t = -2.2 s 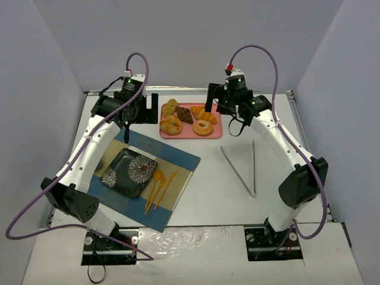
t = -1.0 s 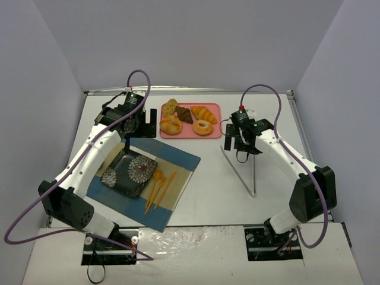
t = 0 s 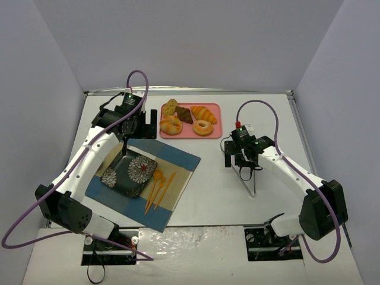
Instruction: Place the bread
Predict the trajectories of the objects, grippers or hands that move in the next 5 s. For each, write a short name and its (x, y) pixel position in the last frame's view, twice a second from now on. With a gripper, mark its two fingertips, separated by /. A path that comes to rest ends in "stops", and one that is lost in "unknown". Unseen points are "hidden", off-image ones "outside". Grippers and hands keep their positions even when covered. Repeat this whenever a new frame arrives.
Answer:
metal tongs: (244, 168) (244, 168) (244, 168) (243, 169) (242, 165) (246, 156) (249, 147) stops
robot's left gripper: (130, 134)/(153, 135) (127, 134)/(151, 135) (126, 136)/(150, 137) (125, 136)/(149, 137) (125, 136)/(149, 138) (124, 136)/(149, 138) (124, 136)/(149, 138) (125, 138)/(149, 140) (123, 139)/(147, 141) stops
robot's right gripper: (230, 165)/(253, 164) (226, 174)/(246, 174) (228, 172)/(240, 173) (234, 168)/(241, 170) (232, 160)/(233, 160) (236, 146)/(238, 146) (235, 139)/(245, 141) (238, 131)/(252, 140) (236, 140)/(253, 153) (238, 145)/(255, 157) (238, 146)/(255, 158)

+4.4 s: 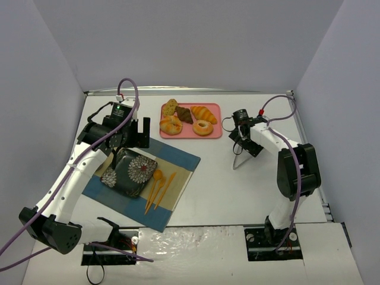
metal tongs: (250, 145) (250, 145) (250, 146) (251, 146) (251, 145) (250, 145) (248, 144) (249, 141) (251, 135) (253, 128) (250, 122)
robot's right gripper: (237, 141)/(253, 154) (239, 146)/(256, 159) (239, 146)/(255, 158) (240, 147)/(256, 159) (240, 146)/(256, 157) (246, 150)/(252, 154) (245, 153)/(249, 155) (245, 149)/(248, 151) (247, 144)/(254, 147) (248, 138)/(256, 142) (243, 129)/(252, 133)

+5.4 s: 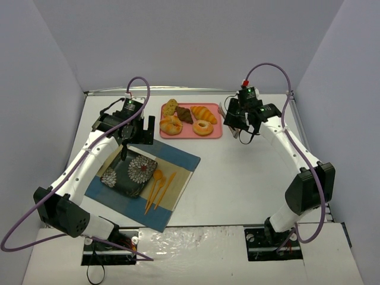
metal tongs: (229, 121) (218, 122) (207, 123) (199, 122) (194, 122) (191, 121) (191, 123) (193, 122) (190, 123) (171, 137) (158, 161)
brown chocolate croissant: (185, 115) (185, 115) (185, 115) (185, 115) (184, 114) (184, 113) (184, 113) (186, 113) (180, 111) (155, 125) (135, 150)
robot's left gripper: (125, 139)/(149, 140) (124, 138)/(148, 140) (124, 139)/(148, 140) (124, 139)/(148, 140) (124, 139)/(147, 140) (123, 139)/(147, 140) (123, 139)/(147, 140) (123, 138)/(147, 140) (114, 136)/(138, 135) (87, 140)/(110, 131) (82, 151)/(105, 139)
robot's right gripper: (225, 123)/(234, 125) (211, 125)/(221, 126) (206, 128)/(215, 128) (196, 124)/(205, 124) (190, 123)/(201, 123) (189, 126)/(199, 125) (190, 127)/(197, 127) (193, 125)/(200, 125) (191, 127)/(198, 126) (170, 143)/(176, 141) (156, 165)/(163, 161)

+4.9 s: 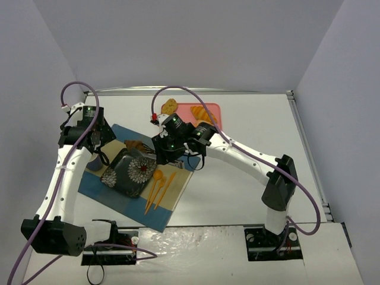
metal tongs: (159, 158) (151, 176) (151, 179) (151, 178) (150, 176) (149, 173) (149, 172) (155, 166) (169, 152) (187, 144) (228, 124)
brown chocolate croissant: (135, 147) (132, 168) (131, 167) (131, 167) (131, 167) (131, 167) (131, 167) (131, 167) (131, 166) stops
robot's left gripper: (82, 151)/(105, 139) (82, 153)/(104, 140) (82, 153)/(105, 140) (83, 153)/(105, 140) (84, 153)/(107, 140) (87, 152)/(110, 139) (91, 150)/(113, 137) (95, 148)/(117, 135) (99, 148)/(121, 136) (104, 147)/(126, 137) (107, 147)/(129, 138)
robot's right gripper: (158, 163)/(164, 159) (154, 182)/(160, 177) (152, 184)/(158, 179) (151, 183)/(158, 178) (151, 181)/(158, 176) (150, 181)/(158, 175) (149, 181)/(158, 173) (155, 171)/(164, 164) (166, 156)/(177, 150) (183, 147)/(194, 144) (222, 133)/(234, 135)

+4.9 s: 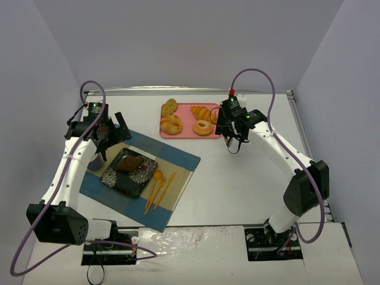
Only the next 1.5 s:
metal tongs: (226, 123) (245, 131) (246, 143) (243, 149)
robot's right gripper: (219, 132)/(231, 134) (237, 141)/(248, 144) (237, 150)/(250, 154) (232, 155)/(247, 159)

